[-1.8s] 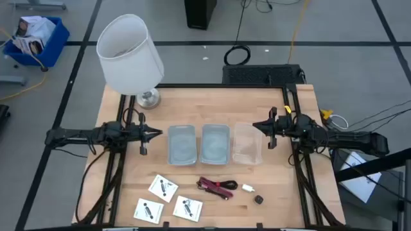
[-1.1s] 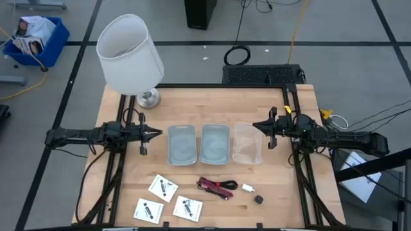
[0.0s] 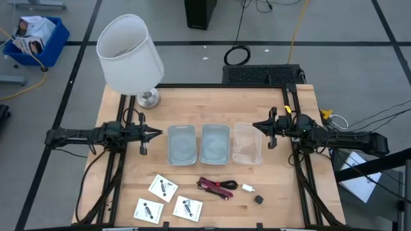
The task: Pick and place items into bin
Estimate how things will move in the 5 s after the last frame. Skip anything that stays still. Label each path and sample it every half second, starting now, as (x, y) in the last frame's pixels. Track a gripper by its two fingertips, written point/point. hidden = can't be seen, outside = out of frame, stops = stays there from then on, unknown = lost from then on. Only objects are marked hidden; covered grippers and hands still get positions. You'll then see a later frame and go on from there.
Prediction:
robot's left gripper: (162, 131)/(162, 133) (162, 131)/(162, 133) (162, 131)/(162, 133) (162, 131)/(162, 133) (162, 131)/(162, 133) (162, 131)/(162, 132) (161, 128)/(161, 130) (161, 128)/(161, 129) (161, 125)/(161, 126) stops
robot's right gripper: (252, 126)/(252, 126) (252, 126)/(252, 126) (252, 126)/(252, 126) (252, 126)/(252, 126) (252, 126)/(252, 126) (253, 125)/(253, 125) (255, 123)/(255, 123) (253, 135)/(252, 129) (255, 174)/(252, 163) (252, 196)/(251, 186) (245, 195)/(245, 184)

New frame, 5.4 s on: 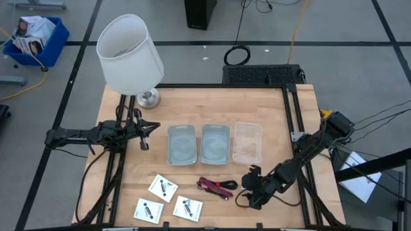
white USB charger: hidden hidden hidden (241, 184) hidden hidden hidden (245, 154) stops
robot's right gripper: (243, 195)/(243, 185) (244, 195)/(245, 185) (245, 193)/(245, 190) (236, 164)/(236, 159) (241, 145)/(242, 141) (242, 146)/(243, 143) (241, 149)/(243, 142) (245, 175)/(244, 168) (253, 201)/(252, 190) (256, 206)/(256, 191) (256, 203)/(257, 190)

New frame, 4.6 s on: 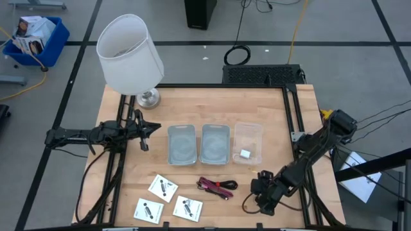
black cube charger: hidden hidden hidden (252, 189) (247, 141) hidden hidden hidden (247, 144) stops
robot's left gripper: (161, 124)/(161, 126) (161, 124)/(161, 126) (161, 124)/(161, 126) (161, 124)/(161, 126) (161, 124)/(161, 126) (161, 124)/(161, 126) (161, 124)/(161, 126) (161, 124)/(161, 126) (165, 132)/(165, 135) (177, 143)/(177, 153) (173, 165)/(171, 175)
robot's right gripper: (258, 205)/(258, 192) (256, 203)/(257, 190) (258, 200)/(258, 195) (250, 193)/(249, 187) (246, 144)/(247, 138) (244, 144)/(245, 138) (244, 148)/(245, 143) (241, 146)/(243, 138) (237, 138)/(237, 127) (237, 135)/(237, 128) (253, 141)/(253, 141)

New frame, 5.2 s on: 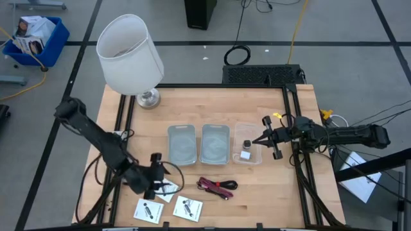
white adapter box: (163, 188) (163, 188) (163, 188) (165, 191) (168, 188) (171, 164) (174, 153) (177, 150) (180, 148) stops
robot's left gripper: (171, 174)/(169, 184) (170, 180)/(168, 189) (172, 175)/(170, 184) (173, 180)/(171, 185) (173, 184)/(173, 184) (178, 160)/(178, 160) (175, 140)/(175, 140) (181, 143)/(181, 144) (184, 144)/(184, 145) (186, 137)/(185, 139) (159, 139)/(159, 140)

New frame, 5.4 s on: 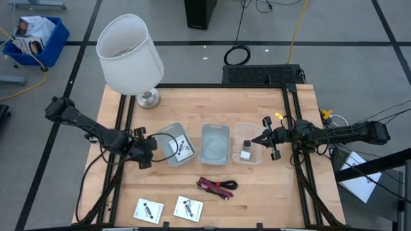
white adapter box: (188, 209) (188, 209) (188, 209) (188, 209) (188, 209) (188, 209) (188, 209) (188, 209) (189, 210) (189, 210) (187, 197)
robot's left gripper: (153, 147)/(153, 147) (156, 142)/(156, 142) (161, 132)/(161, 132) (160, 132)/(160, 132) (170, 172)/(170, 172) (186, 191)/(185, 197) (189, 191)/(186, 202) (191, 192)/(189, 204) (195, 192)/(192, 203) (192, 194)/(190, 201) (187, 194)/(187, 195)

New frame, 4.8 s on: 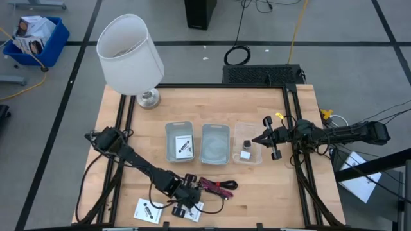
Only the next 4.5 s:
white adapter box: (189, 209) (184, 179) (181, 157) (181, 148) (182, 144) (182, 145) stops
robot's left gripper: (189, 199)/(189, 199) (187, 180)/(187, 181) (182, 137)/(182, 137) (184, 133)/(184, 133) (186, 139)/(186, 139) (188, 140)/(188, 140) (189, 142)/(188, 142) (188, 142)/(187, 142) (189, 126)/(185, 129) (169, 148)/(168, 154)

